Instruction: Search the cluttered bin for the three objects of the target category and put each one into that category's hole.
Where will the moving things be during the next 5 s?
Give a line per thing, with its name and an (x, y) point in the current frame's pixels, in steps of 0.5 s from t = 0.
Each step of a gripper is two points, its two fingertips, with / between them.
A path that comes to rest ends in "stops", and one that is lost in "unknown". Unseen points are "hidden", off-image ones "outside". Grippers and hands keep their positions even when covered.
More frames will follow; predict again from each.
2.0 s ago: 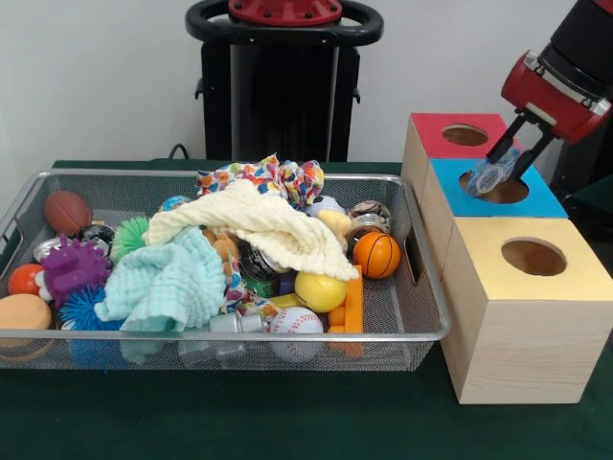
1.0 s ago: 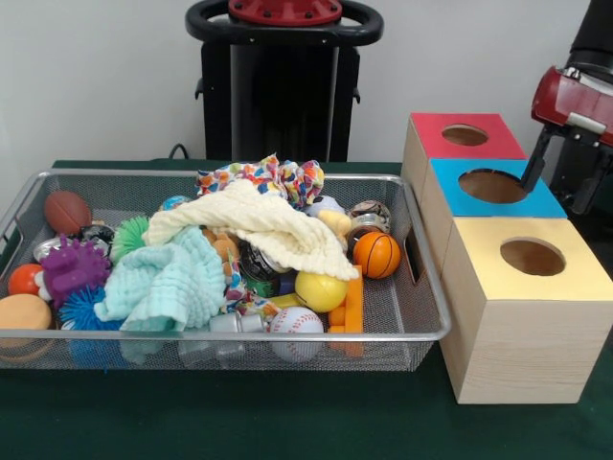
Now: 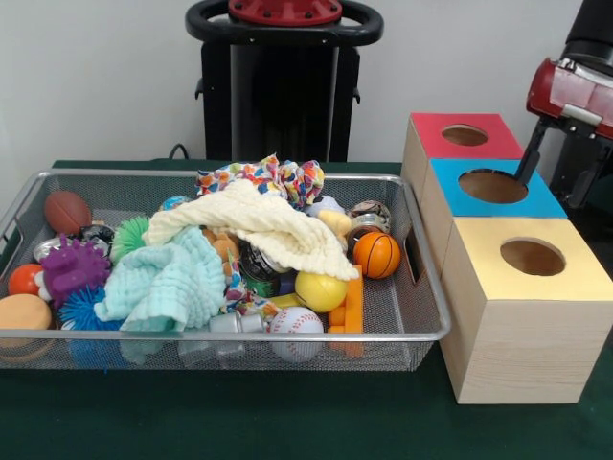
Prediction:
gripper: (560, 197)/(520, 180) (524, 173)/(483, 156) (487, 136)/(444, 120) (485, 117)/(441, 101) (447, 120)/(406, 103) (385, 137)/(346, 118) (342, 154)/(304, 134) (346, 134)/(305, 115) (371, 153)/(328, 137) (341, 162)/(301, 146) (333, 181)/(293, 167)

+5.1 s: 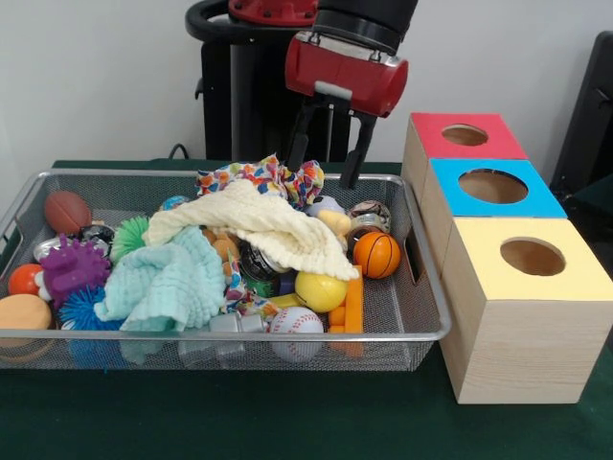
gripper: (332, 181)/(291, 167) (385, 175)/(342, 162) (361, 173)/(318, 161) (359, 157)/(314, 146) (365, 143)/(320, 131) (408, 144)/(361, 134) (405, 144)/(358, 132) (390, 144)/(344, 132) (328, 151)/(286, 138) (256, 168)/(218, 155) (234, 173)/(197, 160)

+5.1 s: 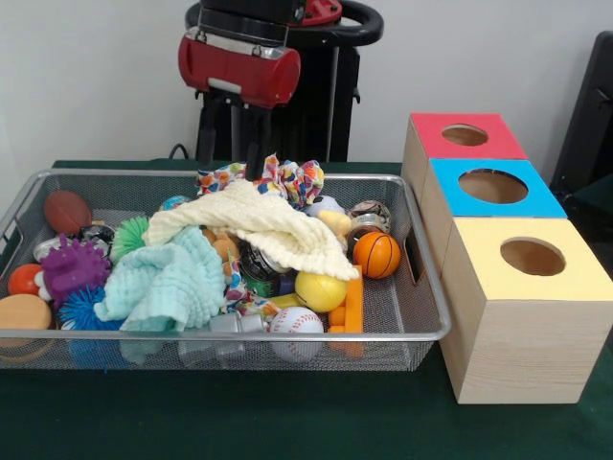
gripper: (240, 174)/(202, 162) (245, 175)/(206, 164) (216, 184)/(180, 172) (201, 201)/(166, 189) (200, 206)/(166, 195) (218, 196)/(186, 185) (216, 179)/(185, 167) (228, 171)/(197, 160) (249, 184)/(218, 174) (261, 191)/(231, 182) (267, 197)/(238, 189)

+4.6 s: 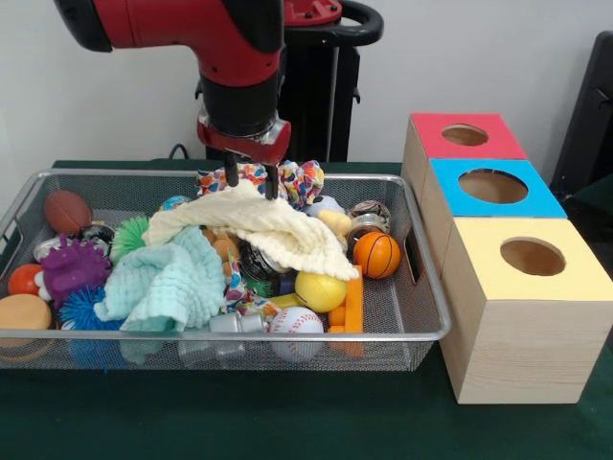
cream cloth: (259, 226) (259, 225) (262, 222) (264, 226) (275, 233) (293, 245) (306, 254) (311, 257) stops
colourful polka-dot cloth: (262, 183) (262, 184) (262, 187) (263, 189) (270, 193) (281, 199) (288, 203) (296, 205) stops
yellow ball: (321, 287) (322, 287) (323, 285) (324, 287) (329, 292) (335, 300) (337, 303) stops
crushed black can: (264, 258) (265, 256) (267, 256) (270, 258) (275, 268) (281, 280) (282, 286) stops
orange toy block: (349, 310) (349, 310) (350, 310) (352, 312) (359, 317) (369, 322) (372, 323) stops
pale yellow plush toy: (333, 225) (333, 225) (333, 225) (335, 227) (340, 229) (345, 232) (346, 233) (350, 233) stops
gripper: (263, 192)/(233, 183) (266, 199)/(238, 191) (264, 216)/(236, 210) (264, 218)/(235, 212) (276, 232)/(246, 228) (299, 249)/(267, 247) (312, 254)/(280, 252) (319, 255)/(287, 254) (318, 255)/(286, 254) (319, 249)/(287, 245) (319, 250)/(287, 245)

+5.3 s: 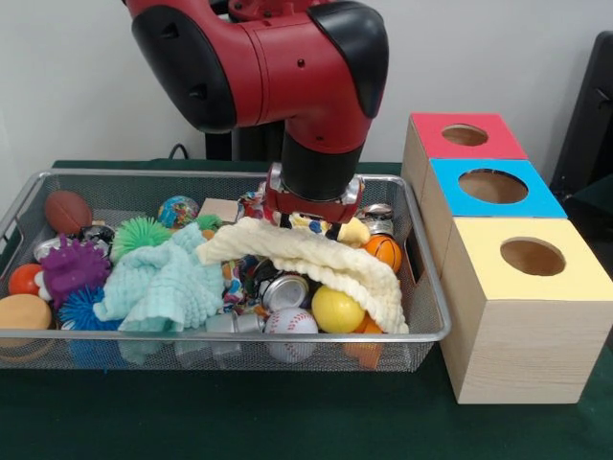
gripper: (318, 248)/(286, 243) (314, 238)/(281, 231) (299, 216)/(264, 207) (317, 202)/(280, 192) (345, 203)/(309, 194) (352, 226)/(316, 219) (348, 232)/(313, 225) (340, 233)/(305, 226) (334, 233)/(299, 225) (330, 234)/(295, 226) (327, 234)/(291, 226)

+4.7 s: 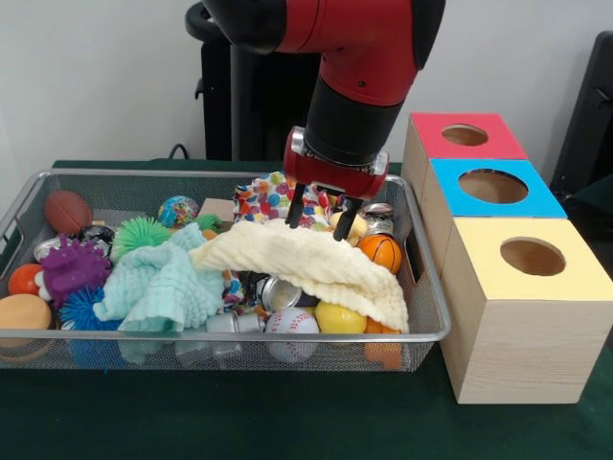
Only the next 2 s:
gripper: (329, 234)/(294, 226) (321, 234)/(286, 225) (288, 234)/(253, 224) (253, 235)/(218, 223) (235, 235)/(200, 223)

